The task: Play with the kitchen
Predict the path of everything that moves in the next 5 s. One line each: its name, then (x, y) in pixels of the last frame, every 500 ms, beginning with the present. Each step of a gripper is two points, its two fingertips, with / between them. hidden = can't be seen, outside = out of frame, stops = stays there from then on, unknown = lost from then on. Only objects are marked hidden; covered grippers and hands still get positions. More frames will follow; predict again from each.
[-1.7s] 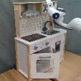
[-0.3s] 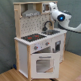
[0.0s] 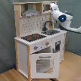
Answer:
gripper: (50, 8)/(51, 15) (52, 10)/(53, 17) (54, 13)/(55, 20) (54, 15)/(56, 22) (54, 18)/(56, 25) (52, 21)/(54, 28) (51, 24)/(53, 30) (50, 25)/(52, 30) (49, 26)/(52, 31) (49, 28)/(53, 32) (51, 29)/(55, 32)

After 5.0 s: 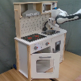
small steel pot: (50, 33) (50, 33) (50, 33) (50, 33) (50, 33) (50, 33) (49, 33) (48, 33) (47, 32) (46, 30) (45, 29)
gripper: (51, 29)/(55, 32) (52, 30)/(55, 33) (50, 31)/(53, 33) (49, 31)/(52, 33) (49, 31)/(51, 34) (48, 33)/(50, 35) (48, 34)/(50, 36) (49, 36)/(49, 36) (49, 34)/(49, 34) (48, 31)/(48, 31) (47, 31)/(47, 31)

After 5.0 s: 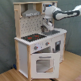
small steel pot: (45, 29) (43, 30) (40, 30) (38, 31) (36, 31) (34, 32) (34, 31) (33, 32) (32, 33) (31, 34) (31, 35)
gripper: (47, 31)/(47, 31) (45, 33)/(45, 33) (43, 33)/(43, 33) (41, 33)/(41, 33) (39, 33)/(39, 33) (37, 34)/(37, 34) (36, 33)/(36, 33) (37, 35)/(37, 35) (35, 35)/(35, 35) (33, 36)/(33, 36) (33, 37)/(33, 37)

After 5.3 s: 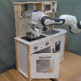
gripper: (32, 35)/(35, 38) (31, 34)/(35, 37) (33, 30)/(37, 33) (35, 27)/(40, 30) (38, 24)/(42, 28) (41, 21)/(45, 26) (43, 19)/(47, 24) (46, 17)/(50, 23) (48, 15)/(52, 22) (49, 14)/(53, 21) (51, 14)/(54, 21)

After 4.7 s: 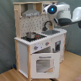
gripper: (50, 14)/(54, 21) (51, 13)/(55, 21) (51, 13)/(55, 20) (50, 12)/(54, 19) (49, 11)/(54, 18) (48, 11)/(53, 17) (46, 11)/(51, 16) (43, 12)/(49, 15) (41, 12)/(47, 14) (39, 13)/(46, 15) (40, 16)/(47, 16)

